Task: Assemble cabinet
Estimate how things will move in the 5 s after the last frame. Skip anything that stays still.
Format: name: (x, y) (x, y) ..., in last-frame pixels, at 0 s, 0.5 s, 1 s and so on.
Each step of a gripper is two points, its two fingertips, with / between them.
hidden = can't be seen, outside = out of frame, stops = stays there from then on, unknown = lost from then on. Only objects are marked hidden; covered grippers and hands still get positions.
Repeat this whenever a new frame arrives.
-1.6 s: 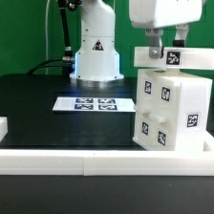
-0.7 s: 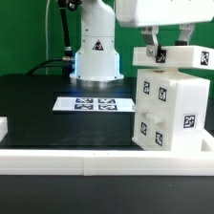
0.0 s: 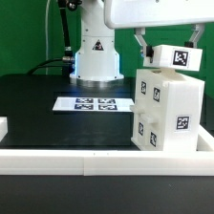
white cabinet top: (171, 58) (169, 58) (166, 59) (167, 60) (170, 60) stops
gripper: (151, 56)/(185, 54) (153, 55)/(189, 54) (155, 56)/(189, 55) (159, 57)/(186, 54) (167, 58)/(185, 54) (163, 57)/(186, 51) (166, 46)/(187, 37) (166, 46)/(199, 40) (162, 44)/(211, 38) (157, 44)/(208, 38) (158, 45)/(198, 39)

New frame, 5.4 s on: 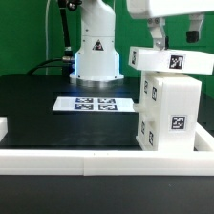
white cabinet top: (171, 61) (172, 61) (172, 61) (170, 60) (169, 61) (169, 61) (168, 62) (165, 63) (163, 63) (167, 63) (168, 63)
white cabinet body with doors: (169, 113) (169, 113) (169, 113) (168, 113) (168, 113) (165, 113) (164, 113) (163, 113) (164, 113) (167, 113) (167, 113)
gripper: (165, 49)/(189, 43) (174, 51)/(179, 46) (169, 61)/(170, 54) (166, 63)/(168, 57) (165, 63)/(169, 58) (154, 62)/(175, 58) (149, 62)/(181, 59) (148, 61)/(183, 60) (150, 62)/(184, 61) (159, 62)/(184, 61) (159, 62)/(187, 61)

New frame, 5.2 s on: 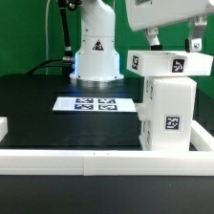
gripper: (159, 57)/(190, 53) (161, 46)/(195, 40) (160, 43)/(212, 39) (157, 44)/(209, 41) (163, 45)/(198, 43) (169, 45)/(190, 43) (183, 47)/(180, 45) (187, 54)/(164, 50) (179, 63)/(159, 57) (172, 60)/(161, 56) (166, 59)/(166, 57)

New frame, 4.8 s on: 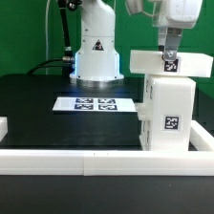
white cabinet top: (171, 64) (168, 65) (169, 65) (169, 66) (166, 66) (163, 66) (166, 66) (175, 66) (179, 66) stops
white cabinet body with doors: (168, 113) (167, 114) (166, 114) (166, 114) (165, 114) (166, 114) (168, 114) (174, 114) (177, 114) stops
gripper: (168, 59)/(164, 57) (161, 59)/(169, 57) (153, 59)/(177, 59) (150, 59)/(181, 59) (148, 61)/(184, 61) (150, 60)/(185, 61) (156, 60)/(185, 62) (168, 60)/(188, 62) (173, 60)/(191, 63) (175, 42)/(198, 38) (173, 45)/(208, 42)

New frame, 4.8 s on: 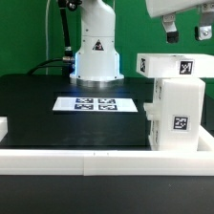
white cabinet top: (179, 66) (179, 66) (179, 66) (179, 66) (179, 66) (179, 66) (179, 66) (179, 66) (180, 66) (180, 66) (184, 66)
white cabinet body with doors: (177, 114) (177, 114) (177, 114) (177, 114) (177, 114) (177, 114) (177, 114) (177, 114) (175, 113) (172, 113) (178, 113)
gripper: (174, 42)/(201, 39) (167, 46)/outside (167, 46)/outside (167, 45)/(212, 42) (174, 53)/(204, 47) (179, 56)/(188, 50) (187, 60)/(175, 54) (186, 70)/(170, 62) (180, 69)/(171, 64) (175, 69)/(174, 64) (173, 68)/(187, 65)

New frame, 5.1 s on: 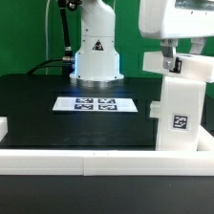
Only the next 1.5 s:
gripper: (174, 68)/(191, 65) (170, 67)/(197, 66) (169, 67)/(204, 68) (167, 68)/(203, 69)

